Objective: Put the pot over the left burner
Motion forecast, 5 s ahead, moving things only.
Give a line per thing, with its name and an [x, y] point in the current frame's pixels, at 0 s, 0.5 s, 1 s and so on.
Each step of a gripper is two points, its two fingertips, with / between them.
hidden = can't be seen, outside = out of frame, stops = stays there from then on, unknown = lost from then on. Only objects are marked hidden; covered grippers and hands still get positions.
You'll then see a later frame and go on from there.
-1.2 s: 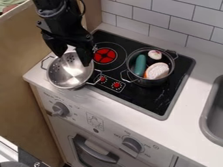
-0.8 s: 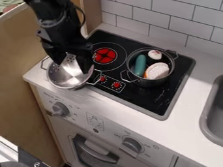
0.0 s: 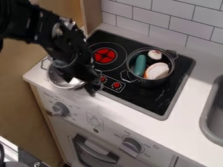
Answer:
silver perforated pot: [70, 70] [70, 70] [70, 70] [70, 70] [69, 70] [67, 71] [67, 71] [71, 67] [79, 49] [91, 35] [96, 35]
black robot gripper: [68, 82]/[93, 96] [63, 77]/[85, 90] [64, 78]/[84, 93] [63, 80]/[81, 99] [64, 81]/[81, 96] [67, 83]/[79, 93] [72, 80]/[79, 86] [79, 69]/[83, 72] [87, 53]/[92, 55] [99, 40]/[103, 42] [103, 39]/[108, 41]

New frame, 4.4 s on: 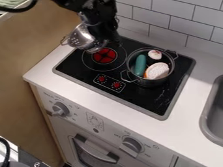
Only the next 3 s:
silver perforated pot: [90, 36] [95, 35] [99, 38] [102, 45] stops
black robot gripper: [98, 40]/[102, 43] [102, 39]/[107, 41] [103, 37]/[112, 43] [97, 35]/[117, 49] [95, 39]/[120, 54] [98, 47]/[128, 60] [99, 52]/[133, 63]

